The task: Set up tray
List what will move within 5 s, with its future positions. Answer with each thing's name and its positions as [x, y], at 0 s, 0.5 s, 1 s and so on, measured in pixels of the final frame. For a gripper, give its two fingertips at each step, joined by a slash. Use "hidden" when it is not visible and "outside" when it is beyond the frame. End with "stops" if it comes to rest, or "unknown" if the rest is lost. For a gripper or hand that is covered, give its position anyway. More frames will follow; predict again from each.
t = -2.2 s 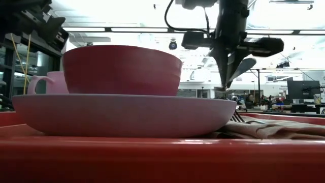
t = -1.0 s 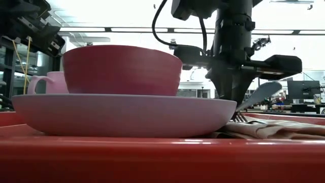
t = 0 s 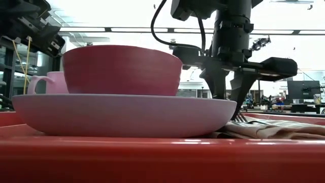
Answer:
robot's left gripper: [59, 30]/[35, 8] [59, 30]/[35, 8] [59, 30]/[35, 8] [60, 31]/[38, 9] [69, 39]/[54, 18] [70, 51]/[60, 32] [69, 53]/[60, 34] [68, 59]/[60, 41] stops
robot's right gripper: [220, 116]/[229, 117] [224, 116]/[233, 117] [205, 85]/[211, 87] [156, 61]/[159, 64] [149, 58]/[151, 61] [150, 72]/[150, 73] [139, 82]/[139, 83] [139, 86]/[138, 87] [141, 96]/[140, 97] [141, 108]/[139, 110] [140, 116]/[139, 117]

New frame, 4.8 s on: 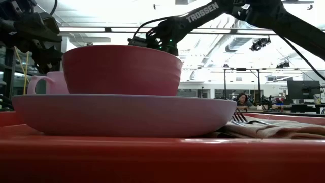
cream-handled utensil: hidden hidden hidden hidden hidden hidden hidden [179, 64] [214, 51] [259, 49] [278, 58]
robot's right gripper: [140, 115]/[139, 115] [137, 112]/[137, 112] [139, 118]/[139, 117] [140, 123]/[139, 122] [142, 117]/[143, 117] [149, 101]/[149, 101] [167, 84]/[168, 84] [182, 63]/[183, 63] [221, 49]/[223, 49] [268, 45]/[271, 45] [285, 49]/[289, 49]

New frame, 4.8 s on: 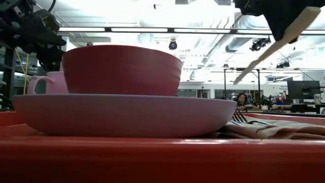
cream-handled utensil: [274, 48] [284, 73] [286, 90] [287, 107] [289, 113] [289, 115] [289, 121] stops
robot's left gripper: [73, 59]/[65, 44] [72, 60]/[64, 46] [72, 60]/[64, 46] [72, 60]/[63, 45] [71, 60]/[62, 44] [71, 60]/[62, 44] [71, 60]/[62, 44] [71, 60]/[62, 44] [72, 57]/[63, 41] [75, 47]/[65, 30] [75, 48]/[66, 29]
robot's right gripper: [280, 42]/[284, 42] [297, 62]/[302, 62] [297, 90]/[302, 89] [298, 106]/[303, 106] [299, 114]/[306, 114] [305, 113]/[316, 113] [300, 113]/[316, 113] [299, 113]/[319, 113] [292, 94]/[311, 95] [253, 66]/[265, 69] [246, 47]/[254, 50]

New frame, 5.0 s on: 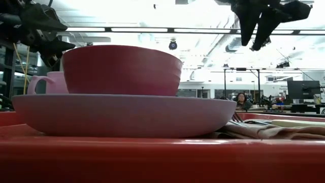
robot's left gripper: [75, 48]/[66, 29] [75, 47]/[67, 28] [78, 25]/[64, 6] [78, 25]/[64, 6] [78, 26]/[64, 7] [78, 25]/[64, 7] [86, 39]/[74, 22] [86, 44]/[75, 29] [86, 44]/[75, 29] [86, 44]/[75, 29] [85, 46]/[74, 33]
robot's right gripper: [246, 47]/[254, 50] [243, 27]/[249, 29] [255, 10]/[259, 13] [268, 13]/[271, 17] [273, 33]/[276, 38] [273, 48]/[276, 53] [273, 54]/[275, 59] [273, 59]/[275, 64] [266, 47]/[268, 52] [255, 41]/[255, 47] [260, 59]/[261, 64]

